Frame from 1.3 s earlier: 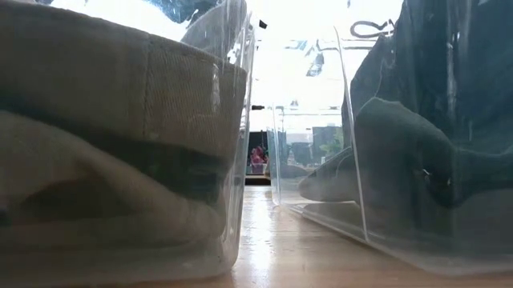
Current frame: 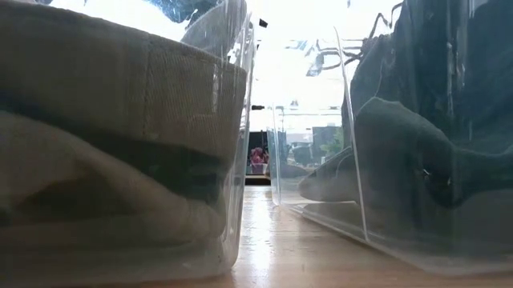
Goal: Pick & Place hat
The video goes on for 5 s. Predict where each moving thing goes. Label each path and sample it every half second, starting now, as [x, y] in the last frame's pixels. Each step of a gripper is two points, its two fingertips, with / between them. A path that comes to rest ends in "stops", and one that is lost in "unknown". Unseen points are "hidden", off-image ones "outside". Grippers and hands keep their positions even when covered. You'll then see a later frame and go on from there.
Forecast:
robot's left gripper: [276, 45]/[279, 29] [276, 43]/[279, 27] [276, 40]/[279, 24] [276, 39]/[278, 23] [276, 39]/[278, 23] [276, 39]/[278, 23] [276, 37]/[278, 21] [273, 43]/[275, 27] [269, 62]/[275, 47] [279, 103]/[292, 90] [291, 136]/[307, 126]
robot's right gripper: [359, 189]/[359, 189] [372, 167]/[376, 168] [364, 164]/[381, 171] [351, 175]/[367, 181] [345, 187]/[358, 191] [350, 190]/[350, 190] [408, 200]/[408, 200] [422, 176]/[426, 178] [416, 110]/[433, 135] outside/[401, 25] outside

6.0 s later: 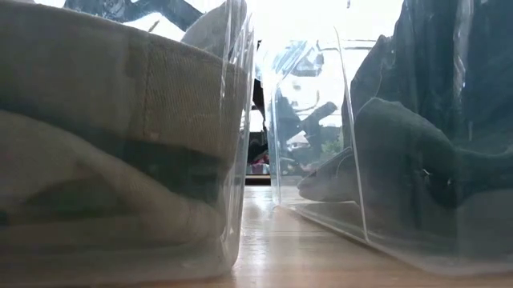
light-colored cap: [287, 170] [295, 163] [303, 156] [296, 124] [290, 91] [260, 64] [224, 38] [188, 12] [161, 16] [138, 27] [131, 35]
robot's left gripper: [304, 173]/[321, 162] [311, 169]/[313, 168] [302, 148]/[302, 148] [275, 107]/[275, 107] [247, 73]/[248, 73] [224, 19]/[224, 19] outside outside outside outside [90, 12]/[98, 11]
robot's right gripper: outside outside outside outside outside outside outside outside/[355, 22] stops

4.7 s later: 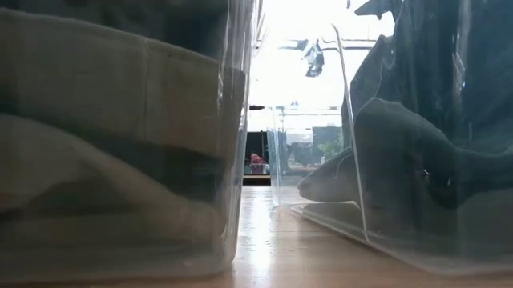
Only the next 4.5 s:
light-colored cap: [128, 32] [132, 37] [136, 42] stops
robot's left gripper: outside [89, 16]/[111, 13] [181, 6]/outside outside outside [171, 25]/[169, 7] [158, 61]/[158, 47] [147, 68]/[145, 54] [138, 89]/[136, 77] [138, 92]/[137, 80]
robot's right gripper: outside/[353, 19] outside/[353, 19] [349, 3]/[345, 24] outside outside/[331, 4] [361, 14]/[354, 29] [380, 53]/[370, 68] [392, 77]/[381, 88] [399, 83]/[387, 92] [398, 86]/[387, 96]

